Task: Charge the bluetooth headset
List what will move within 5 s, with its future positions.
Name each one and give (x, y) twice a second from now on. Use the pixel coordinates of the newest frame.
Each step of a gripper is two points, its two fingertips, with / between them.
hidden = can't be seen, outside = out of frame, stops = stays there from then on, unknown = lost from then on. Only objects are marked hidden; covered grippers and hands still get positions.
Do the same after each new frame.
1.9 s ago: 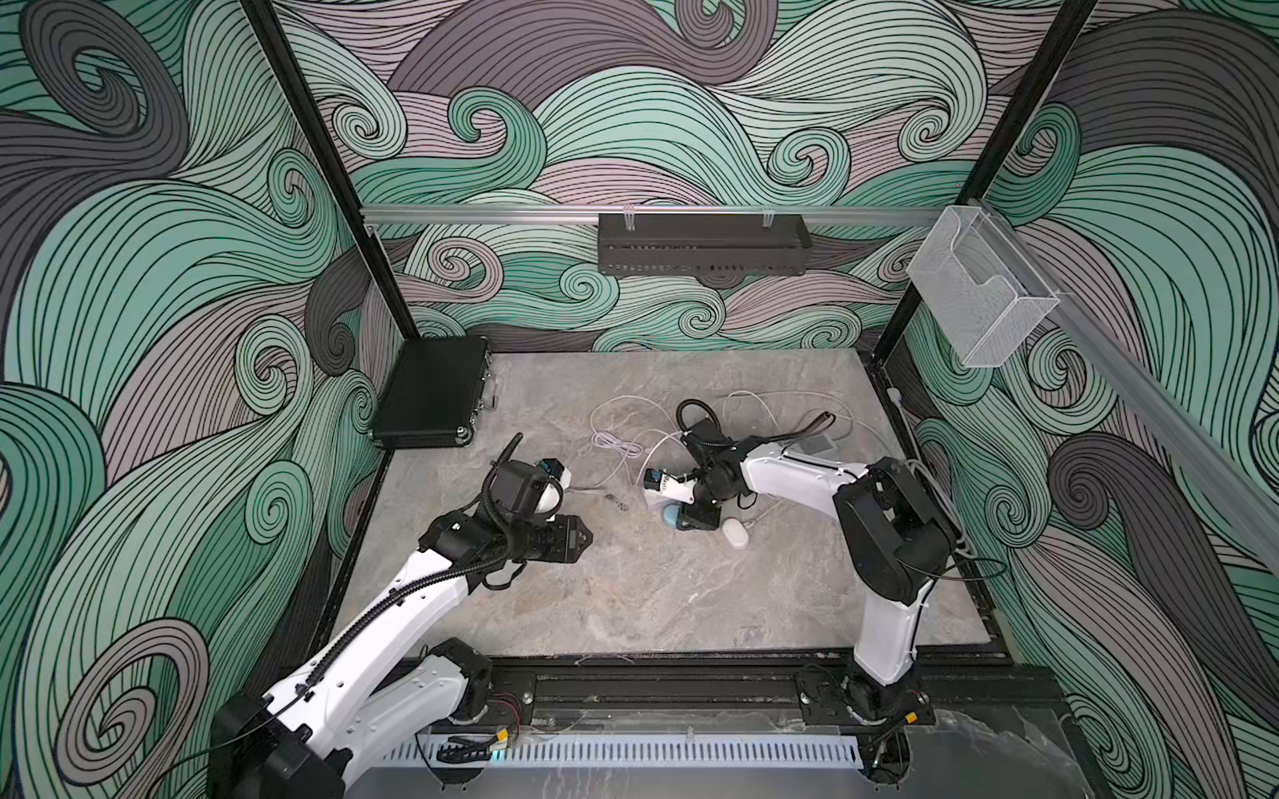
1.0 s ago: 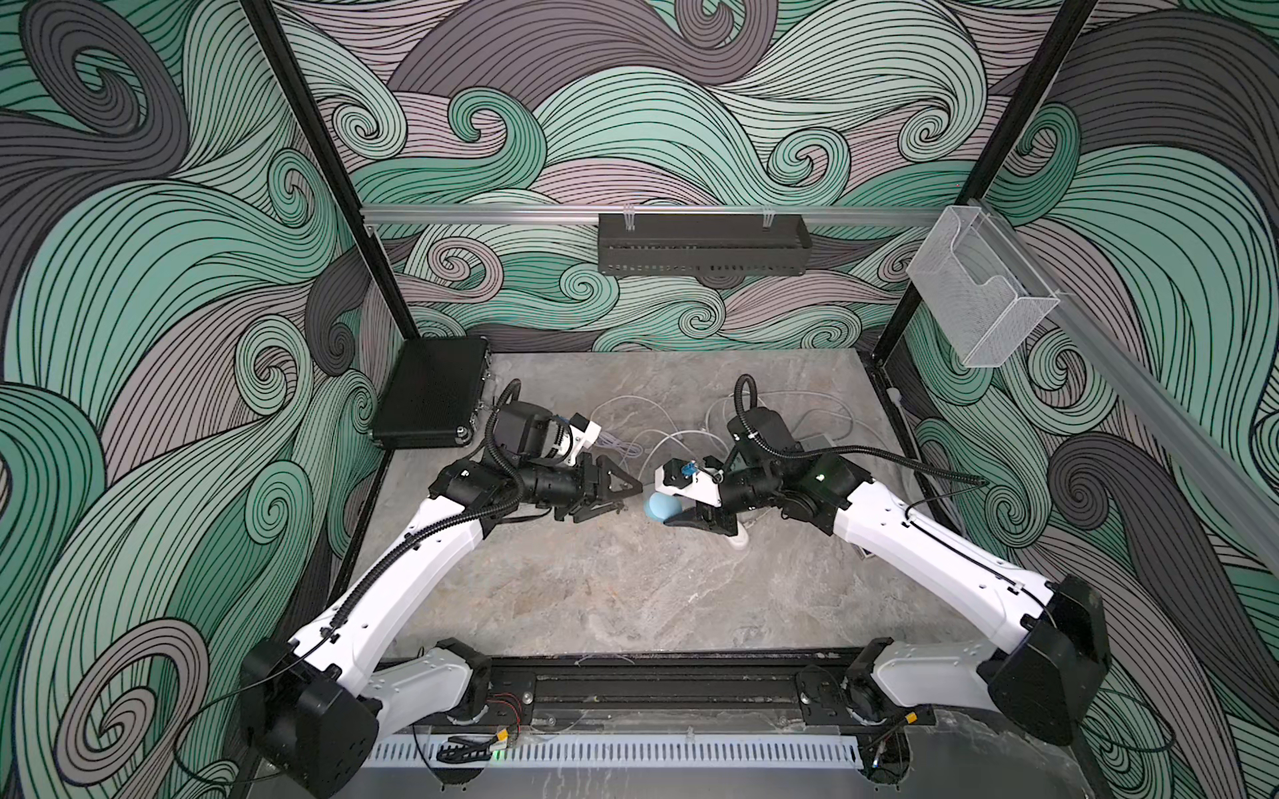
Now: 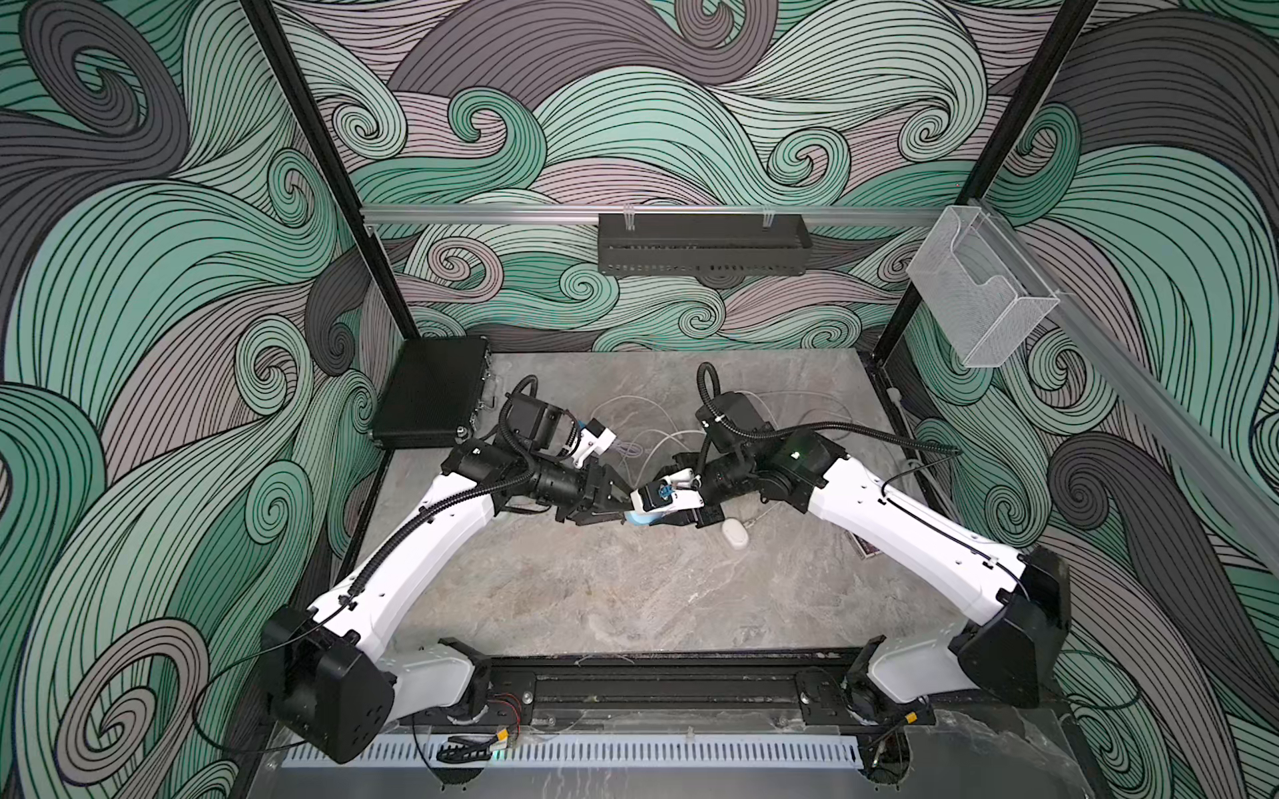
blue earbud case: (639, 517) (633, 519) (631, 516) (616, 503) (587, 482) (564, 465) stops
robot's left gripper: (629, 512)/(641, 504) (632, 512)/(641, 506) (634, 513)/(642, 508) (614, 493)/(621, 486) (564, 483)/(571, 476) (555, 465)/(561, 458) stops
robot's right gripper: (651, 522)/(643, 497) (648, 527)/(639, 502) (649, 526)/(639, 501) (673, 522)/(667, 484) (672, 430)/(689, 415) (667, 417)/(684, 413) (671, 429)/(686, 425) stops

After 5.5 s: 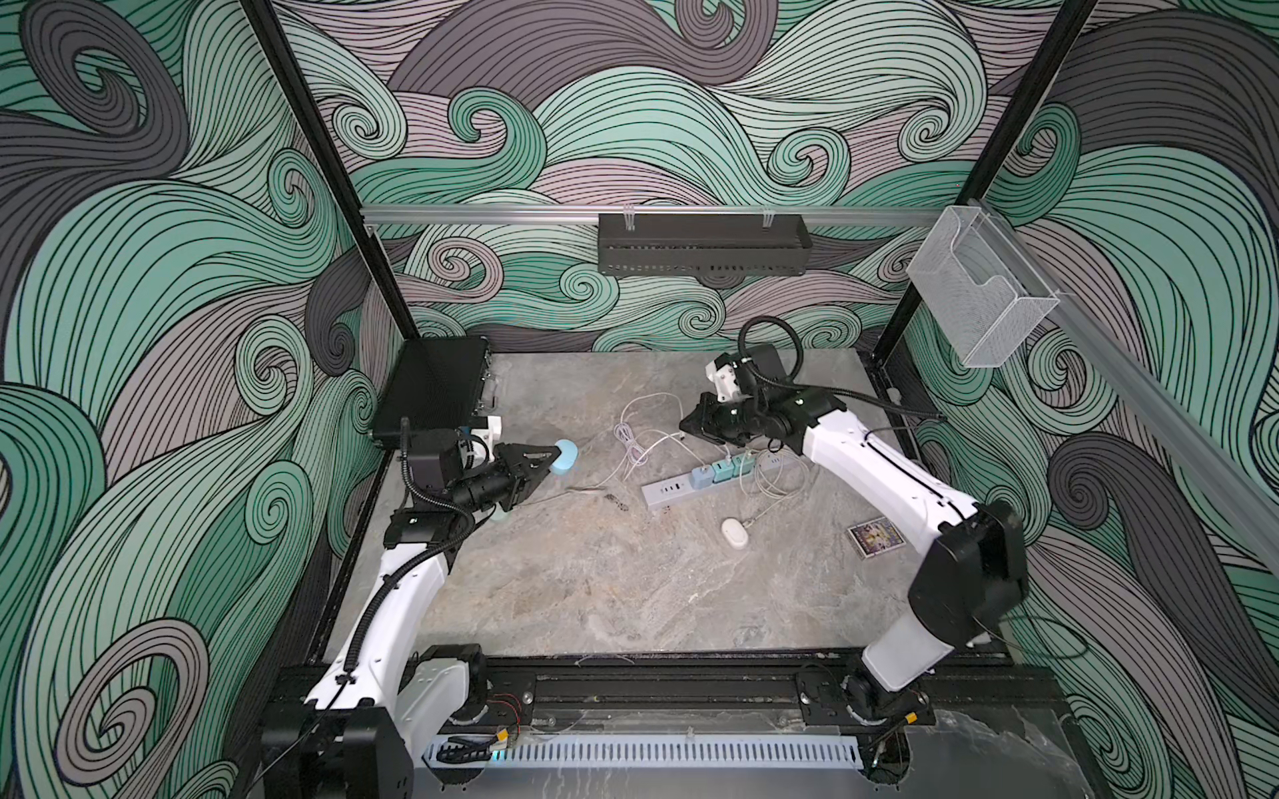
blue earbud case: (564, 455) (582, 441) (587, 436) (589, 431) (591, 429) (593, 428) (589, 421) (589, 446) (588, 465) (578, 474) (562, 487)
bundled white charging cable: (636, 433) (642, 443) (639, 443) (635, 443) (627, 446) (618, 450) (620, 451) (627, 459) (623, 461) (611, 465) (600, 461)
robot's left gripper: (556, 461)/(559, 453) (575, 448)/(576, 439) (577, 434)/(577, 424) (580, 428)/(577, 415) (587, 438)/(582, 424) (587, 435)/(584, 421) (581, 429)/(582, 417) (581, 450)/(585, 440) (579, 469)/(584, 460) (571, 478)/(578, 471) (559, 481)/(569, 476)
robot's right gripper: (680, 426)/(682, 426) (654, 417)/(655, 418) (657, 393)/(658, 394) (634, 399)/(635, 398) (634, 410)/(635, 408) (647, 401)/(648, 399) (703, 460)/(704, 460) (711, 540)/(712, 541) (694, 539)/(703, 544) (705, 540)/(723, 537) (710, 538)/(715, 519)

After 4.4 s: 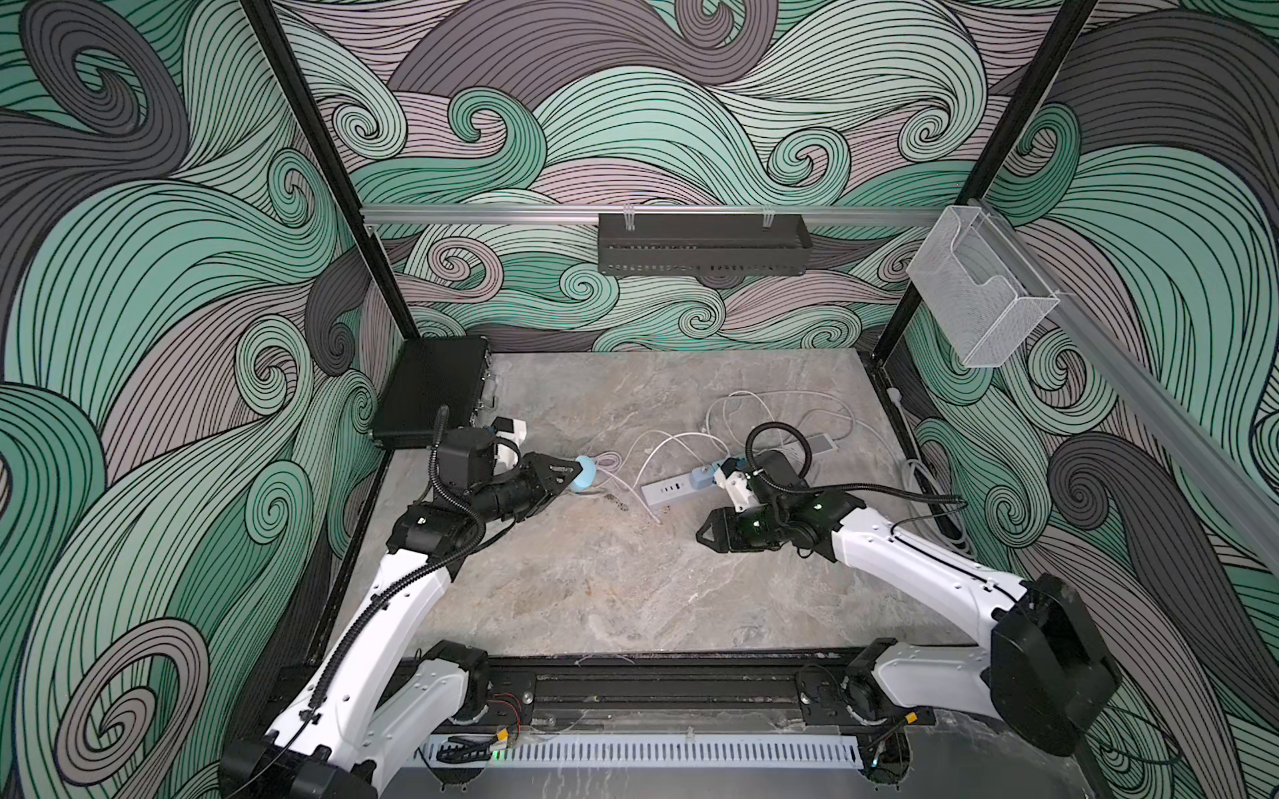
blue earbud case: (582, 471) (565, 485) (548, 495) (531, 490) (523, 487) (533, 486) (538, 489) (540, 489) (540, 489) (545, 482) (563, 453)
bundled white charging cable: (614, 465) (602, 462) (593, 459) (591, 459) (589, 459) (589, 459) (589, 459) (589, 459) (588, 460) (590, 464) (591, 478)
robot's left gripper: (572, 475)/(579, 468) (564, 479)/(573, 473) (535, 497)/(546, 491) (518, 491)/(529, 485) (514, 487)/(524, 480) (523, 487)/(533, 481) (527, 491)/(537, 485) (529, 492)/(538, 486) (529, 492)/(538, 486) (534, 485)/(542, 479) (557, 458)/(562, 453)
robot's right gripper: (697, 537)/(717, 537) (712, 535)/(720, 520) (685, 534)/(679, 514) (640, 516)/(629, 502) (624, 504)/(613, 495) (616, 492)/(607, 485) (621, 498)/(613, 493) (619, 498)/(611, 493) (615, 494)/(612, 493) (607, 500)/(605, 497) (629, 504)/(629, 500)

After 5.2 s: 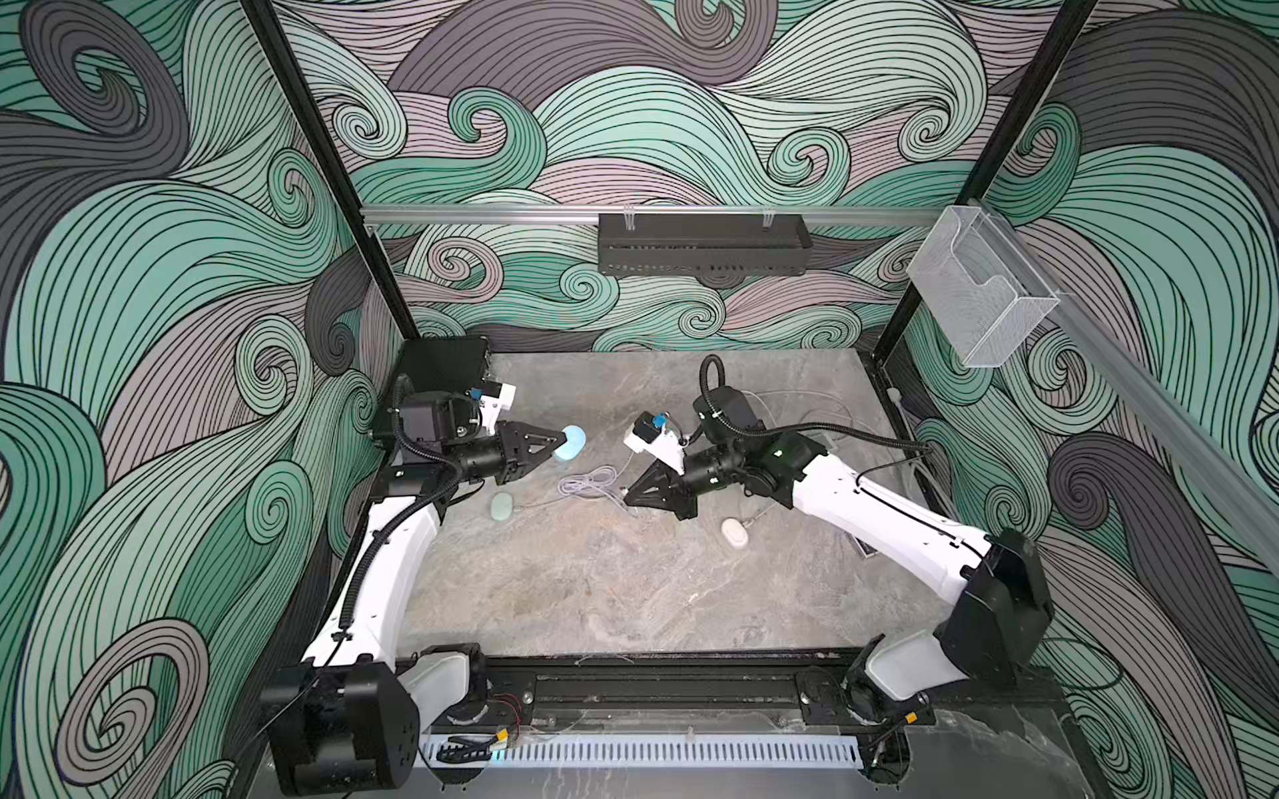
blue earbud case: (570, 441) (574, 437) (583, 439) (595, 441) (606, 445) stops
robot's left gripper: (560, 445)/(563, 439) (566, 441)/(567, 434) (576, 443)/(577, 437) (586, 445)/(587, 438) (598, 449)/(599, 442) (606, 451)/(607, 444) (605, 441)/(607, 434) stops
robot's right gripper: (626, 500)/(626, 498) (608, 486)/(609, 486) (607, 489)/(608, 489) (605, 475)/(606, 476) (613, 478)/(613, 479) (619, 477)/(619, 478) (628, 485)/(629, 486) (629, 481)/(629, 482) (626, 470)/(626, 471) stops

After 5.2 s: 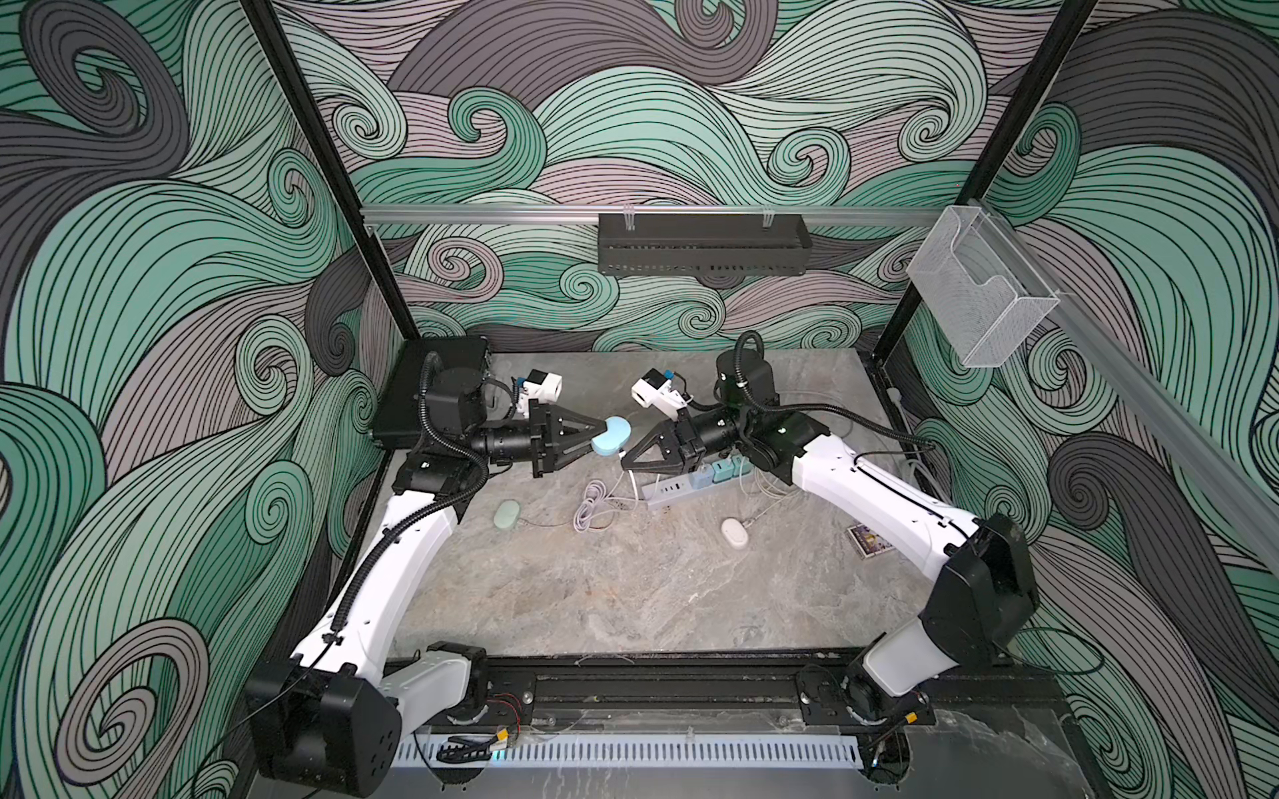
blue earbud case: (610, 435) (610, 435) (611, 437) (613, 439) (618, 443) (623, 451) (630, 459) stops
robot's left gripper: (605, 440)/(606, 430) (605, 440)/(606, 430) (606, 441)/(607, 431) (606, 442)/(607, 433) (612, 445)/(613, 439) (615, 452)/(616, 449) (623, 457)/(624, 455) stops
robot's right gripper: (623, 464)/(623, 465) (623, 464)/(623, 465) (624, 466)/(624, 467) (627, 466)/(627, 467) (638, 483)/(637, 484) stops

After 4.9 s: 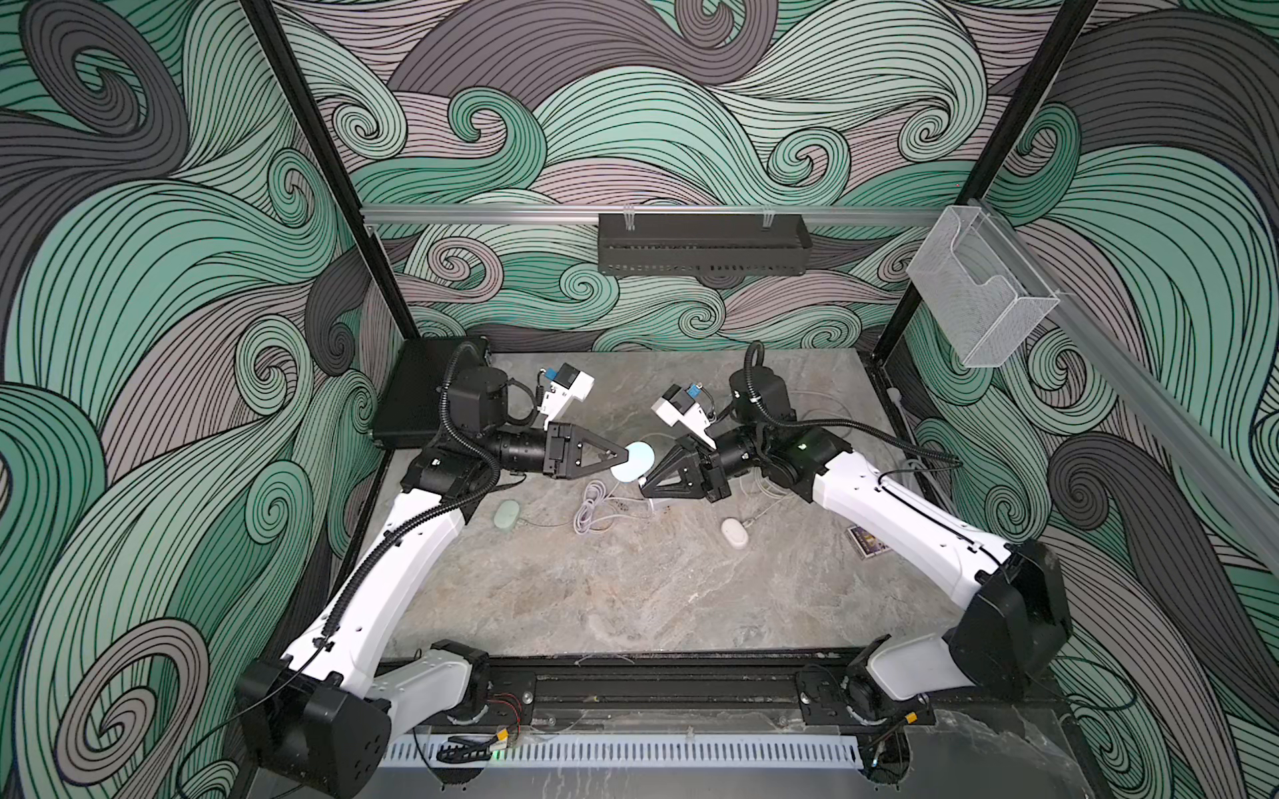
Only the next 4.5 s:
blue earbud case: (633, 461) (636, 463) (632, 460) (629, 457) (626, 453) (589, 433) (579, 438) stops
robot's left gripper: (626, 459)/(627, 458) (628, 462)/(629, 460) (631, 462)/(632, 462) (633, 461)/(633, 461) (618, 449)/(620, 449) (580, 426)/(585, 422) (571, 435)/(578, 429) (569, 448)/(576, 442) (511, 440)/(540, 431) (460, 479)/(496, 470)
robot's right gripper: (642, 491)/(641, 489) (646, 491)/(645, 490) (647, 491)/(647, 490) (645, 485)/(644, 484) (642, 471)/(641, 470) (702, 447)/(709, 439) (768, 435)/(788, 436) (783, 443)/(806, 447) (798, 457)/(833, 458) (803, 473)/(839, 473)

